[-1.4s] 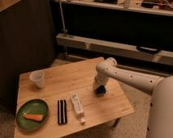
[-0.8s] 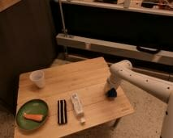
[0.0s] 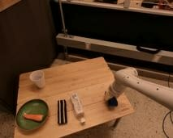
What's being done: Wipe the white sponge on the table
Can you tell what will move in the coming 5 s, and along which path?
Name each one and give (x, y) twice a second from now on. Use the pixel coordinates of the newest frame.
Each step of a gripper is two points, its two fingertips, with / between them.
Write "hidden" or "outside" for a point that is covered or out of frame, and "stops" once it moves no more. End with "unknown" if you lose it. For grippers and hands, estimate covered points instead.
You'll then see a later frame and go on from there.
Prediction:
dark blue and white sponge: (111, 100) (107, 104) (102, 107) (98, 111) (93, 107) (91, 103) (92, 100) (92, 100) (92, 100) (95, 94) (100, 83)
robot's right gripper: (111, 98)/(105, 99) (110, 103)/(104, 105) (102, 108)/(97, 110) (97, 109)/(91, 111) (92, 105)/(87, 108) (91, 99)/(85, 102) (91, 98)/(86, 100) (91, 98)/(86, 100) (92, 98)/(86, 100) (94, 95)/(88, 97) (99, 78)/(93, 80)

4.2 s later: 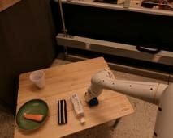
dark blue and white sponge: (92, 100) (97, 89) (102, 79) (109, 85) (118, 97) (116, 99) (112, 111) (105, 115) (97, 114) (91, 106) (89, 103)
robot's right gripper: (92, 98)/(86, 100) (95, 89)/(90, 91) (101, 75)/(96, 77) (109, 83)/(104, 84) (118, 96)/(113, 97) (116, 97)/(110, 98) (113, 107)/(107, 109) (104, 114)/(99, 116) (96, 113)/(91, 115) (88, 102)/(84, 105) (89, 100)/(84, 102)

